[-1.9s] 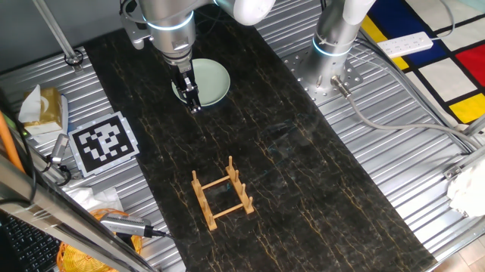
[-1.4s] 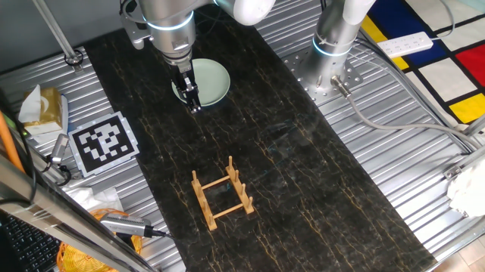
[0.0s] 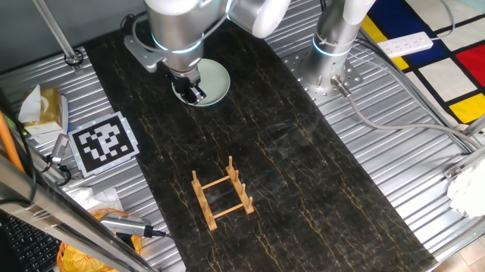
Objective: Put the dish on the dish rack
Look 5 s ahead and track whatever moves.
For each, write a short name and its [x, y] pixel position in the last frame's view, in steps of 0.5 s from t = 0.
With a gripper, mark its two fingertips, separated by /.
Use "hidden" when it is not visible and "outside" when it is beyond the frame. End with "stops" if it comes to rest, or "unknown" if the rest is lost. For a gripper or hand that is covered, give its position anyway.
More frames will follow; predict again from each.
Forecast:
gripper: [188, 100]/[187, 99] [191, 100]/[191, 100] [193, 100]/[193, 100] [203, 99]/[203, 99] [210, 96]/[210, 96] [211, 99]/[211, 99] [211, 98]/[211, 98] [211, 99]/[211, 99] [211, 100]/[211, 100] [211, 86]/[211, 86] [213, 95]/[213, 94]

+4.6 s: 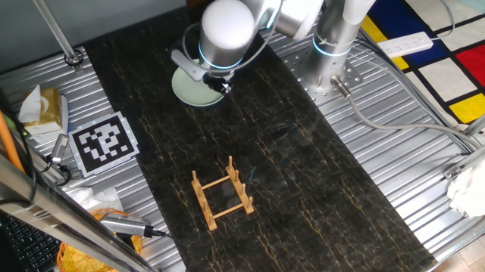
gripper: [211, 86]/[211, 86] [215, 95]/[213, 93] [221, 96]/[212, 87] [222, 98]/[215, 90] [222, 99]/[214, 90] [219, 99]/[211, 91] [213, 100]/[206, 92] [208, 104]/[200, 95] [208, 104]/[197, 92] [201, 101]/[198, 97] [200, 102]/[198, 100]

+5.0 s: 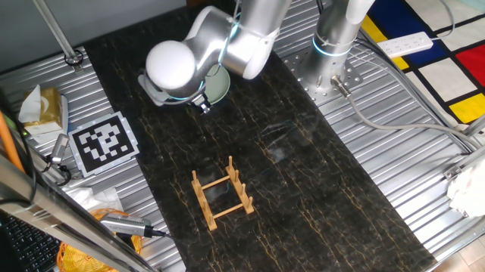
gripper: [200, 102]/[198, 100] [203, 109]/[199, 104] [206, 108]/[203, 103] [207, 104]/[204, 99] [209, 105]/[206, 100] stops

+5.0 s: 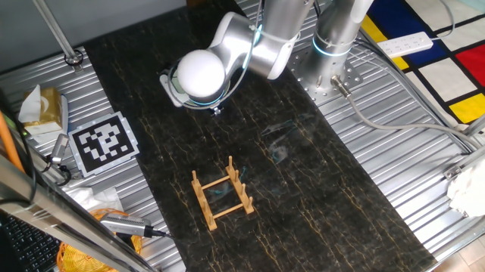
pale green dish: [201, 82] [201, 82] [201, 82] [201, 82] [197, 79] [192, 76] [186, 71] [182, 72] [179, 79] [178, 83] [177, 91]
gripper: [212, 106]/[206, 96] [212, 107]/[206, 98] [211, 105]/[208, 100] [211, 104]/[208, 99] [210, 103]/[208, 100] [207, 100]/[207, 100] [204, 91]/[204, 90] [201, 91]/[200, 90] [193, 98]/[193, 97] [188, 101]/[187, 101] [185, 104]/[184, 104]

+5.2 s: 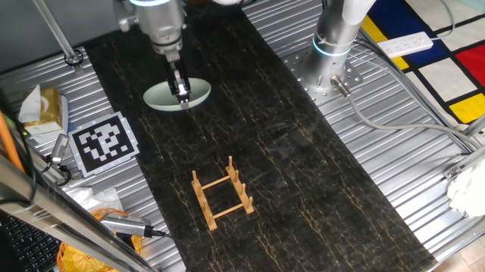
pale green dish: [177, 94] [178, 99] [179, 99] [173, 94] [164, 90] [161, 96] [164, 106] [170, 117] [178, 125] stops
gripper: [184, 106]/[184, 105] [183, 107]/[183, 106] [184, 106]/[184, 106] [184, 106]/[184, 106] [184, 106]/[183, 105] [184, 110]/[184, 110] [182, 123]/[182, 123] [186, 129]/[185, 128] [189, 133]/[189, 132] stops

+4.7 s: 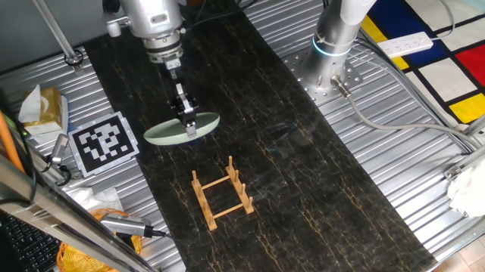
pale green dish: [182, 128] [180, 124] [179, 122] [182, 137] [196, 160] [205, 169] [205, 172] [206, 173] [207, 174] [210, 177] [214, 181]
gripper: [192, 133]/[191, 133] [192, 133]/[192, 133] [192, 133]/[192, 132] [194, 138]/[193, 138] [201, 156]/[201, 156] [211, 168]/[211, 168] [211, 168]/[211, 168] [212, 168]/[212, 168] [214, 170]/[214, 169] [217, 174]/[217, 174] [225, 178]/[225, 178]

